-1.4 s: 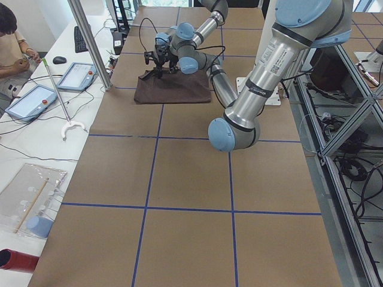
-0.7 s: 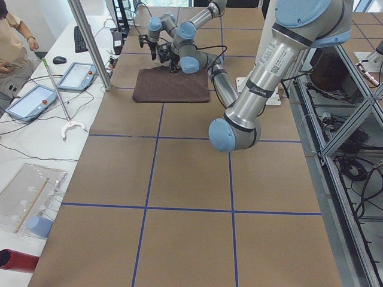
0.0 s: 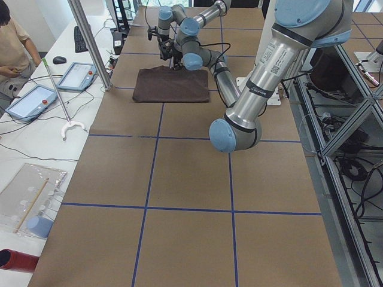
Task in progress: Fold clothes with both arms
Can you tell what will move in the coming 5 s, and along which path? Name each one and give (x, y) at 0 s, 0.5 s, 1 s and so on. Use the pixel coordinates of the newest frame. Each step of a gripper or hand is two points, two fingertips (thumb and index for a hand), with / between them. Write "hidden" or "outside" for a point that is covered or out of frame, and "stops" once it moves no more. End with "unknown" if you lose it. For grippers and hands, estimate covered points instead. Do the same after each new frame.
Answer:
human hand on the left: (17, 70)/(20, 74) (17, 67)/(20, 71) (16, 63)/(20, 67) (17, 63)/(21, 66) (20, 70)/(25, 74) (22, 74)/(26, 79) (24, 78)/(26, 83) (25, 81)/(26, 86) stops
human hand on the right: (36, 63)/(38, 68) (31, 61)/(32, 66) (25, 59)/(26, 64) (22, 57)/(23, 62) (26, 56)/(27, 61) (29, 60)/(30, 65) (31, 64)/(32, 69) (32, 68)/(34, 73) stops
robot's left gripper: (173, 70)/(170, 59) (175, 71)/(171, 60) (177, 74)/(174, 64) (179, 75)/(175, 65) (179, 75)/(175, 65) (179, 76)/(175, 65) (179, 76)/(175, 66) (179, 76)/(175, 66) (179, 76)/(175, 66) (179, 77)/(176, 67) (185, 85)/(181, 76)
robot's right gripper: (162, 59)/(162, 51) (189, 69)/(194, 63) (202, 77)/(208, 72) (198, 74)/(204, 71) (199, 73)/(203, 71) (199, 73)/(204, 71) (200, 74)/(205, 71) (201, 74)/(204, 71) (201, 73)/(203, 72) (201, 72)/(202, 71) (201, 70)/(202, 69)

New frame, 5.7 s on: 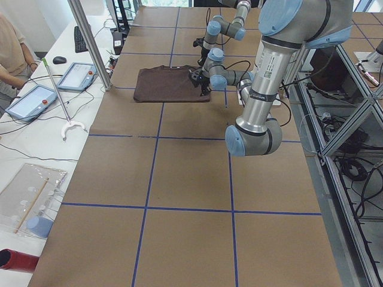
dark brown T-shirt: (171, 85) (171, 85) (171, 85) (171, 85) (171, 85) (172, 84) (177, 84) (186, 84) (182, 84) (177, 86) (171, 87)
human hand on the left: (26, 81)/(26, 86) (26, 81)/(27, 85) (26, 80)/(27, 84) (28, 77)/(30, 80) (31, 72)/(33, 74) (30, 62)/(33, 64) (27, 54)/(30, 57) (26, 54)/(29, 57) (25, 53)/(28, 56) (24, 54)/(28, 57) (25, 56)/(28, 59)
human hand on the right: (32, 68)/(34, 73) (32, 68)/(34, 73) (32, 68)/(34, 73) (32, 62)/(35, 65) (32, 53)/(37, 56) (31, 50)/(35, 52) (29, 50)/(32, 53) (27, 50)/(30, 54) (26, 49)/(29, 53) (25, 49)/(27, 54) (22, 50)/(25, 55)
robot's left gripper: (201, 96)/(197, 88) (208, 101)/(203, 93) (208, 102)/(204, 95) (209, 102)/(205, 96) (208, 101)/(206, 99) (207, 97)/(207, 97) (214, 86)/(214, 85) (221, 78)/(220, 77) (197, 79)/(197, 79) (177, 81)/(177, 81) (155, 91)/(155, 90)
robot's right gripper: (201, 69)/(202, 69) (201, 69)/(202, 69) (202, 69)/(202, 69) (202, 69)/(202, 69) (202, 69)/(202, 69) (202, 69)/(202, 69) (211, 68)/(212, 68) (215, 60)/(215, 60) (193, 60)/(194, 59) (177, 64)/(178, 64) (163, 68)/(164, 68)

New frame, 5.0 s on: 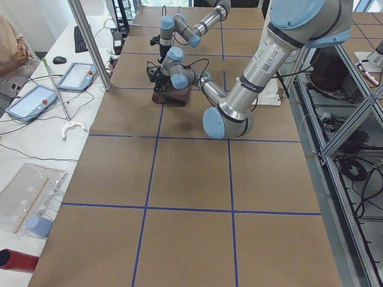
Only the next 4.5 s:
human hand on the right: (22, 50)/(25, 55) (22, 51)/(25, 56) (22, 52)/(25, 57) (21, 50)/(25, 55) (19, 48)/(24, 54) (14, 46)/(19, 51) (15, 47)/(20, 52) (18, 49)/(23, 53) (19, 51)/(25, 55) (19, 52)/(23, 57)
robot's left gripper: (156, 90)/(156, 90) (147, 95)/(144, 86) (161, 99)/(160, 85) (164, 127)/(170, 113) (167, 179)/(175, 162) (172, 195)/(174, 174) (171, 200)/(173, 179) (159, 198)/(163, 178) (159, 194)/(163, 174) (158, 193)/(162, 173)
robot's right gripper: (164, 68)/(164, 68) (148, 58)/(153, 54) (149, 43)/(154, 39) (157, 23)/(159, 18) (166, 12)/(166, 8) (172, 11)/(171, 6) (171, 13)/(170, 7) (172, 15)/(171, 9) stops

